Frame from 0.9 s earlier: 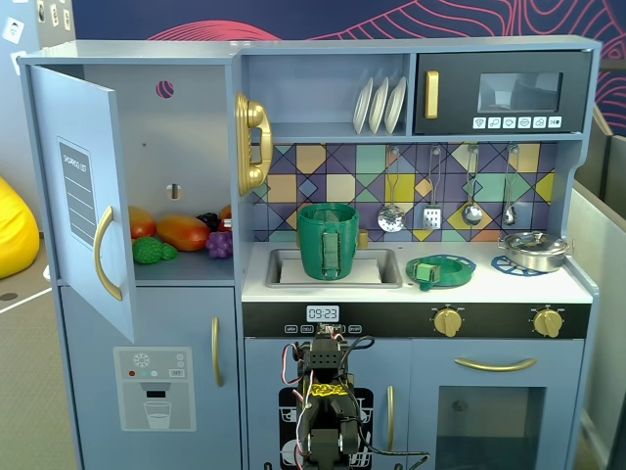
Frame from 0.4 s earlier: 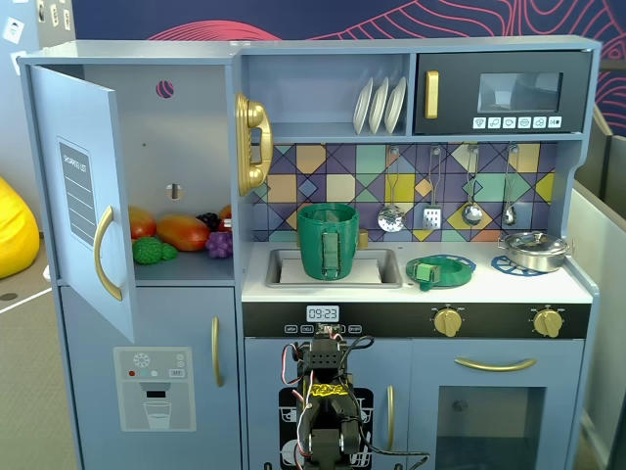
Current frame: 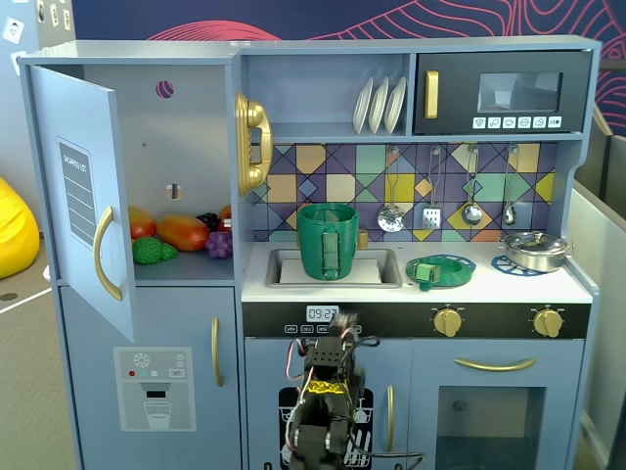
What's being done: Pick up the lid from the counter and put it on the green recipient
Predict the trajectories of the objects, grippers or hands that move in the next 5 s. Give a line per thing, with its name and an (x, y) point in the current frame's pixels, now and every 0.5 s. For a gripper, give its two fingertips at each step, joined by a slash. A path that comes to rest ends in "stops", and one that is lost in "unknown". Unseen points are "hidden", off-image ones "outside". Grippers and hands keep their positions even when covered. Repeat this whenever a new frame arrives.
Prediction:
green lid: (439, 271) (439, 271) (439, 271) (439, 271) (439, 271) (439, 271) (439, 271) (438, 271) (434, 269) (422, 240) (372, 203)
black robot gripper: (346, 336)/(352, 336) (380, 273)/(398, 269) (403, 268)/(426, 263) (416, 257)/(442, 251) (423, 260)/(451, 258) (424, 267)/(450, 265) (426, 271)/(449, 270) (426, 274)/(446, 274) (424, 271)/(438, 270) (416, 243)/(427, 243) (370, 207)/(381, 207)

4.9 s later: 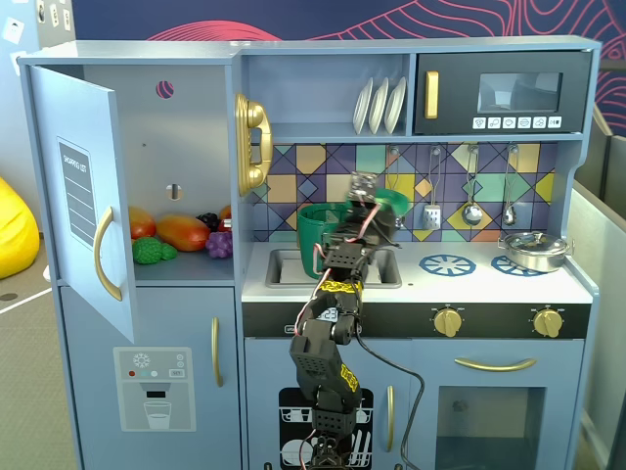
green lid: (378, 203) (348, 203) (326, 205) (326, 209) stops
black robot gripper: (376, 207)/(387, 207) (346, 206)/(358, 206) (323, 207)/(335, 207) (323, 210)/(338, 209) (322, 211)/(342, 210) (323, 213)/(348, 212) (324, 215)/(354, 214) (335, 281)/(356, 282) (339, 324)/(354, 325) (335, 333)/(346, 333) (330, 341)/(337, 341)

